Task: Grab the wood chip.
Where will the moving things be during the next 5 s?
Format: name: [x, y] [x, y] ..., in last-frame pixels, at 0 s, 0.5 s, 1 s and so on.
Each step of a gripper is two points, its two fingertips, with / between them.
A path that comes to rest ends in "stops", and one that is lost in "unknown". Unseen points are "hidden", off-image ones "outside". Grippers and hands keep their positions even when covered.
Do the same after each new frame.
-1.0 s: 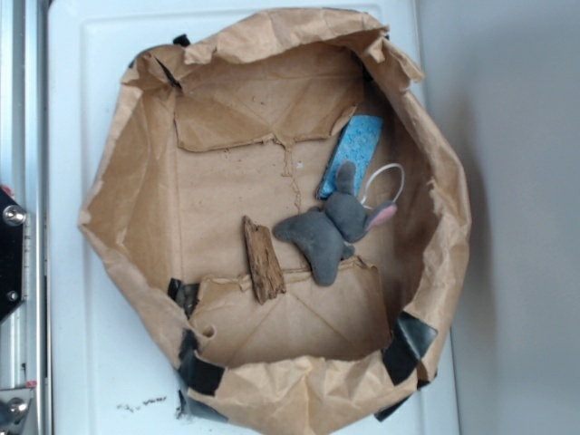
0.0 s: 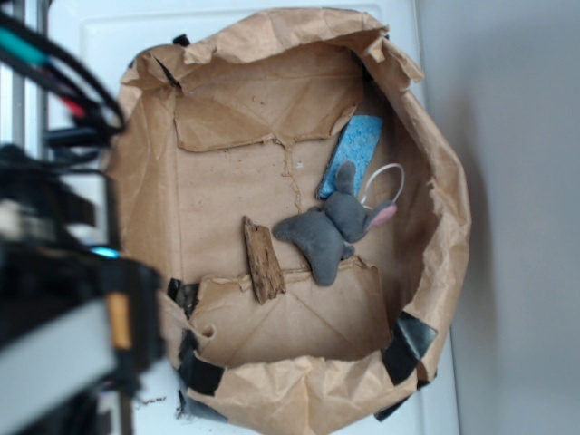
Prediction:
gray plush bunny: [332, 228] hidden hidden hidden hidden hidden [332, 228] [334, 228] [346, 227] stops
black robot gripper: outside outside [295, 252]/[368, 220] [298, 252]/[369, 222] [281, 227]/[343, 199] [244, 242]/[304, 217] [207, 258]/[265, 236] [241, 275]/[295, 259] [267, 279]/[319, 265] [270, 275]/[322, 264] [271, 269]/[323, 262]

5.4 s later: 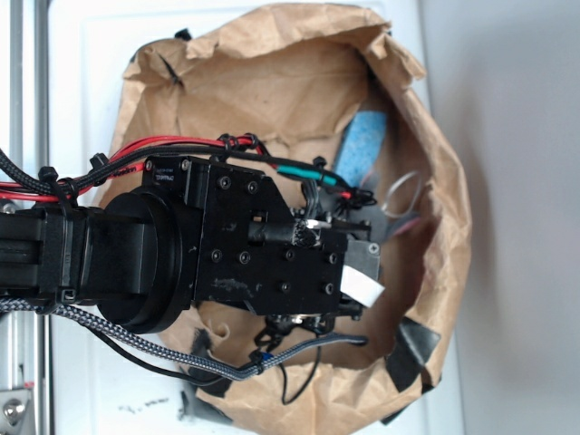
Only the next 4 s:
black robot gripper: [272, 265]/[324, 261] [264, 265]/[317, 251] [263, 247]/[317, 224] [248, 247]/[302, 224] [240, 252]/[292, 231] [251, 252]/[299, 232] [270, 247]/[294, 237] [269, 247]/[292, 237] [275, 243]/[298, 233]

